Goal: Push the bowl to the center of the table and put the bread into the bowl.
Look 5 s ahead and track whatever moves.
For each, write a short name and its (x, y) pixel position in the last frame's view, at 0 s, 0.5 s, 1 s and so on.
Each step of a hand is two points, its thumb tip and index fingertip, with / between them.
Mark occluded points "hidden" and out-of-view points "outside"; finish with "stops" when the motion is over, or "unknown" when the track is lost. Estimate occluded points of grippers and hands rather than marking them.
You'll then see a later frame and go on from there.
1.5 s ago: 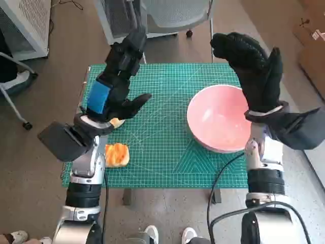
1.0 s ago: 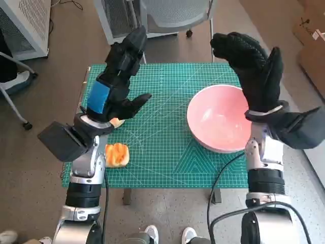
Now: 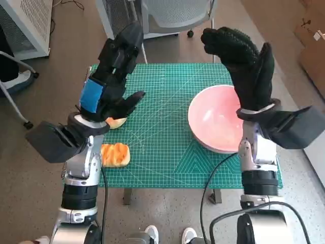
pink bowl: (225, 118) (225, 118) (225, 118) (225, 118) (225, 118) (225, 118) (225, 118) (219, 120) (201, 123) (190, 123) (186, 123)
left: (144, 94)/(138, 23) (143, 94)/(136, 24) (142, 95)/(134, 25) (141, 95)/(134, 25) (140, 95)/(133, 26) (137, 95)/(130, 26) (135, 96)/(127, 28) (132, 96)/(124, 28) (129, 97)/(119, 29) (127, 100)/(114, 33) (125, 101)/(112, 35)
right: (267, 44)/(204, 34) (293, 46)/(232, 34) (318, 48)/(259, 34) outside outside (324, 86)/(302, 74) (306, 83)/(281, 79) (284, 81)/(260, 80) (260, 75)/(238, 76) (244, 69)/(222, 70) (231, 62)/(209, 65)

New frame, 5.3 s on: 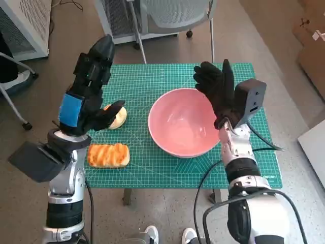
long ridged bread: (108, 156) (108, 156) (108, 156) (108, 156) (108, 156) (108, 156) (108, 156) (108, 156) (107, 155) (109, 144) (131, 124)
left: (124, 102)/(110, 36) (123, 102)/(109, 37) (126, 104)/(114, 37) (123, 126)/(120, 58) (111, 151)/(117, 93) (101, 163)/(115, 120) (102, 168)/(116, 131) (106, 168)/(118, 134) (107, 166)/(118, 138) (106, 159)/(121, 128) (125, 141)/(146, 107)
right: (226, 60)/(204, 64) (242, 46)/(213, 47) (297, 36)/(236, 21) (311, 56)/(238, 34) (308, 59)/(235, 39) (301, 55)/(231, 38) (297, 55)/(228, 39) (297, 55)/(227, 40) (301, 56)/(229, 39) (307, 56)/(232, 38) (306, 56)/(233, 39)

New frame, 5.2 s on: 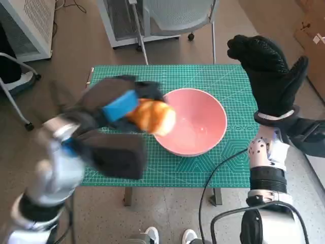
long ridged bread: (146, 115) (180, 112) (185, 116) (185, 122) (187, 119) (179, 135) stops
left: (139, 131)/(162, 99) (174, 127)/(196, 97) (180, 130)/(200, 103) (181, 131)/(201, 99) (172, 125)/(196, 79) (150, 118)/(169, 65) (130, 116)/(143, 69) (116, 115)/(122, 74) (121, 124)/(126, 85) (122, 132)/(128, 102) (116, 127)/(125, 104)
right: (305, 57)/(232, 40) (308, 59)/(233, 41) (314, 63)/(240, 42) (315, 63)/(240, 42) (309, 63)/(236, 44) (304, 65)/(233, 47) (302, 63)/(231, 46) (302, 60)/(231, 45) (300, 60)/(230, 45) (307, 59)/(234, 44) (312, 61)/(237, 43)

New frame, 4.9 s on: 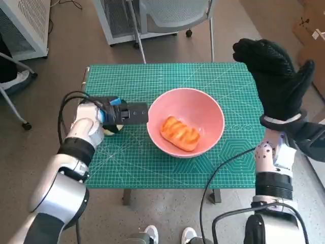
round bread bun: (110, 122) (106, 107) (117, 88) (133, 86) (177, 108) (181, 110) (186, 112) (196, 114) stops
left: (117, 131)/(125, 108) (114, 114)/(123, 88) (119, 104)/(135, 74) (133, 103)/(152, 76) (175, 124)/(198, 103) (178, 126)/(202, 98) (179, 127)/(205, 91) (170, 121)/(192, 73) (160, 102)/(159, 44) (144, 87)/(139, 30) (144, 86)/(137, 28)
right: (311, 61)/(237, 44) (315, 62)/(240, 42) (316, 61)/(239, 41) (317, 60)/(240, 41) (311, 65)/(236, 46) (317, 65)/(241, 45) (322, 66)/(244, 44) (323, 64)/(245, 43) (324, 61)/(247, 40) (324, 50)/(250, 29) (322, 44)/(248, 25)

